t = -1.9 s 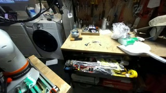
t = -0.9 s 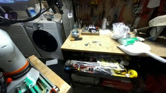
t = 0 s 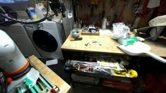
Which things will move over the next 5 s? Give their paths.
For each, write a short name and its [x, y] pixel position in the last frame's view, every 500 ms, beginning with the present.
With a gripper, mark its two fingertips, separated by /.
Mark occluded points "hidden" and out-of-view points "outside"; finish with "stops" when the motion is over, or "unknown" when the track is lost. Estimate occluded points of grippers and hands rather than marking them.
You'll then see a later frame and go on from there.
gripper: [65, 17]/[58, 16] [71, 24]/[65, 22] [76, 30]/[70, 27] [76, 29]/[70, 27] [77, 31]/[71, 28] [80, 33]/[75, 30] [82, 35]/[77, 31] [82, 35]/[79, 33] [81, 35]/[79, 33] [79, 34]/[79, 33] [79, 31]/[78, 31]

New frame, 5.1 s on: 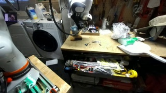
clear plastic tub with blue contents: [75, 30] [73, 25] [74, 22] [74, 23] [75, 25] [75, 26] stops
gripper: [79, 31]/[78, 30] [77, 26]/[76, 26] [76, 23]/[76, 23] [77, 24]/[77, 24] [77, 26]/[77, 25] [78, 26]/[78, 26] [78, 27]/[78, 26] [78, 27]/[78, 27] [79, 27]/[78, 26] [81, 27]/[79, 24] [81, 28]/[79, 24]

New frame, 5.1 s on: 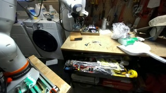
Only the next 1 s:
gripper: [81, 27]/[78, 24] [80, 24]/[75, 21] [78, 26]/[71, 25]

